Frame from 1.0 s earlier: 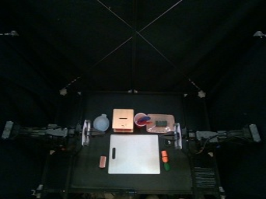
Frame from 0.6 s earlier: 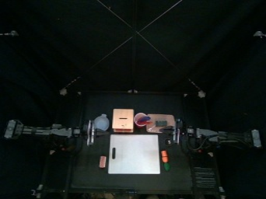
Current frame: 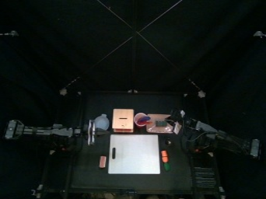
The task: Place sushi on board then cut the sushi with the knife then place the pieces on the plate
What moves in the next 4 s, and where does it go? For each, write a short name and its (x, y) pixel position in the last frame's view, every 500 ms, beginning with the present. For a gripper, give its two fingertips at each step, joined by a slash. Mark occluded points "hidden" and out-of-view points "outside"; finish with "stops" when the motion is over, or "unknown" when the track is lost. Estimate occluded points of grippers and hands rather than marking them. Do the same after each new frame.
right gripper: (165, 119)/(161, 127) (161, 120)/(158, 128) (157, 120)/(155, 128) (158, 120)/(156, 128) (158, 120)/(157, 127) (158, 120)/(158, 126) (158, 120)/(158, 125) (159, 121)/(158, 126) (161, 122)/(159, 126)

